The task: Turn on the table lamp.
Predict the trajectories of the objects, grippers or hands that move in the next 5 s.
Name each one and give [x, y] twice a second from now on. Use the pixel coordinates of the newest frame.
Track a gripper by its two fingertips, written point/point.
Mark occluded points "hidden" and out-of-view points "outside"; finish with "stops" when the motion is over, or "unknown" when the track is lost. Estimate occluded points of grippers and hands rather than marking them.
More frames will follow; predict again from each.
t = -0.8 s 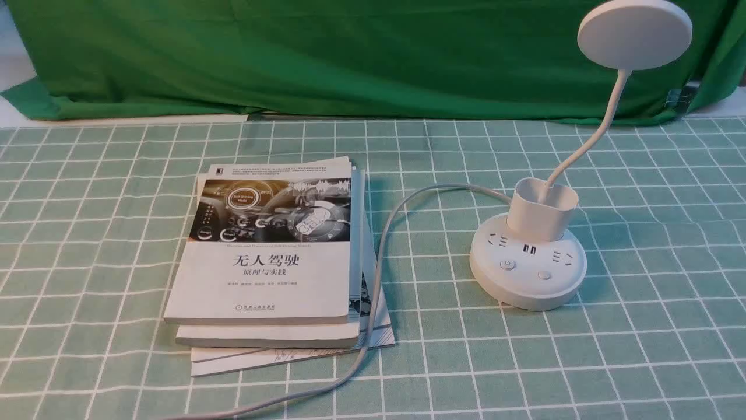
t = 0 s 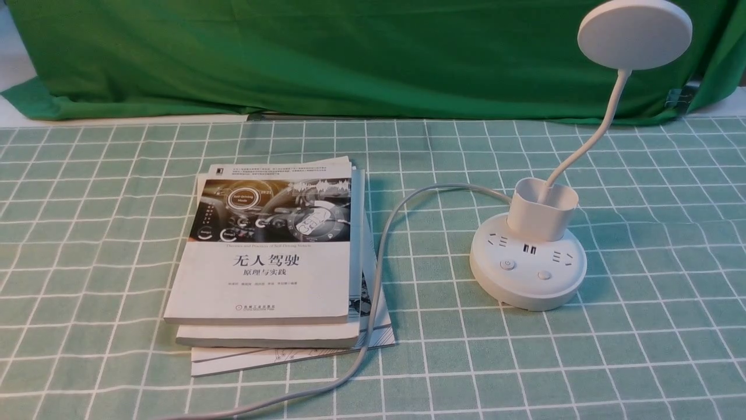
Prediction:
black robot gripper: outside outside outside outside outside [683, 294]/[675, 258] [563, 288]/[557, 275] [531, 288]/[525, 277] [555, 288]/[549, 266] [606, 283]/[599, 244] [657, 278]/[649, 222]

